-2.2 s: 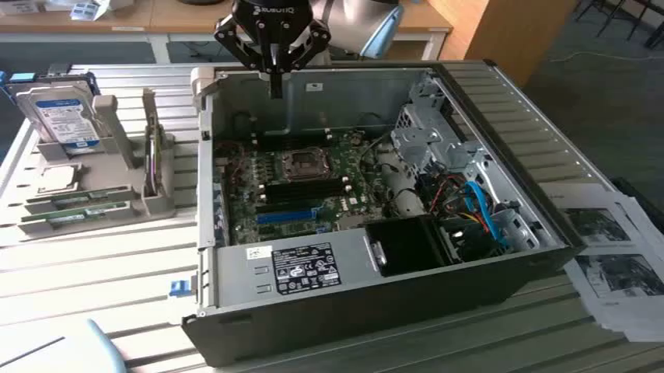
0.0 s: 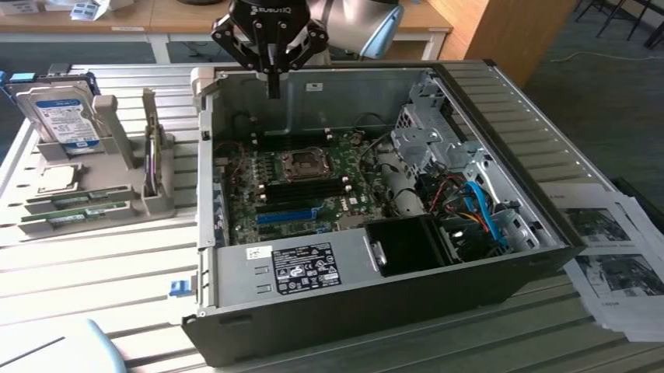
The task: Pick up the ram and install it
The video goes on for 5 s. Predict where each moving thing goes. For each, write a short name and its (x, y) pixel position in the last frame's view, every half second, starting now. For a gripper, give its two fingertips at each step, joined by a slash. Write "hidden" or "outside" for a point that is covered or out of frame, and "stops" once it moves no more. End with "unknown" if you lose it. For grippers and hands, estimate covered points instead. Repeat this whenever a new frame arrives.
black two-finger robot gripper: (272, 97)/(277, 97) (267, 98)/(273, 98) (259, 98)/(265, 98) (248, 99)/(255, 99) (234, 99)/(240, 99) (216, 100)/(223, 100) (198, 101)/(204, 101) (178, 103)/(185, 103) (163, 103)/(169, 103) (148, 104)/(154, 104) (133, 105)/(139, 105)

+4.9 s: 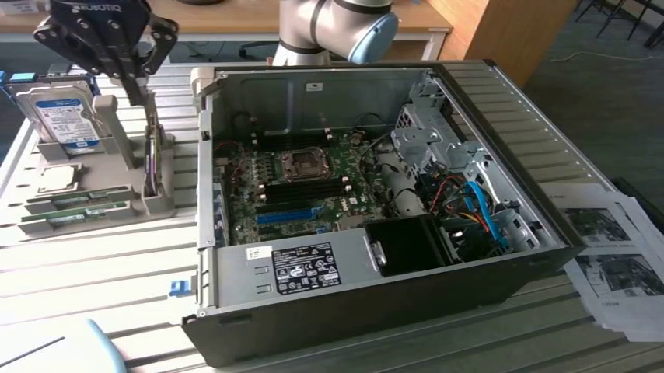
black two-finger robot gripper: (136, 105)/(142, 105) (121, 105)/(127, 105) (107, 106)/(113, 106) (94, 107)/(100, 107) (78, 108)/(84, 108) (62, 109)/(68, 109) (47, 111)/(53, 111) (34, 112)/(40, 112) (26, 112)/(32, 112) stops

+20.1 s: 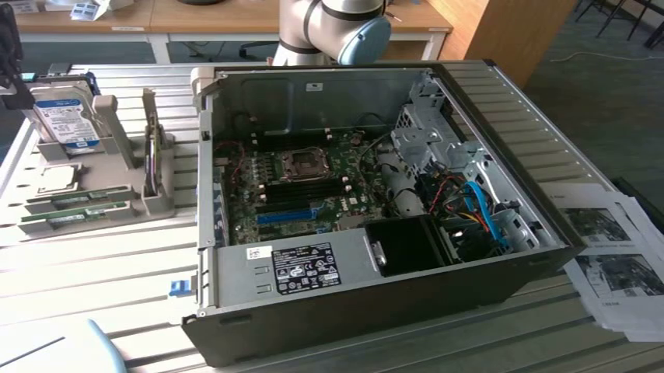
black two-finger robot gripper: (22, 109)/(23, 106) (22, 109)/(23, 106) (22, 109)/(23, 106) (22, 109)/(23, 106) (23, 110)/(24, 107) (23, 110)/(24, 107) (24, 111)/(25, 108) (27, 116)/(28, 113) (31, 121)/(32, 118) (34, 126)/(35, 123) (38, 132)/(39, 128)

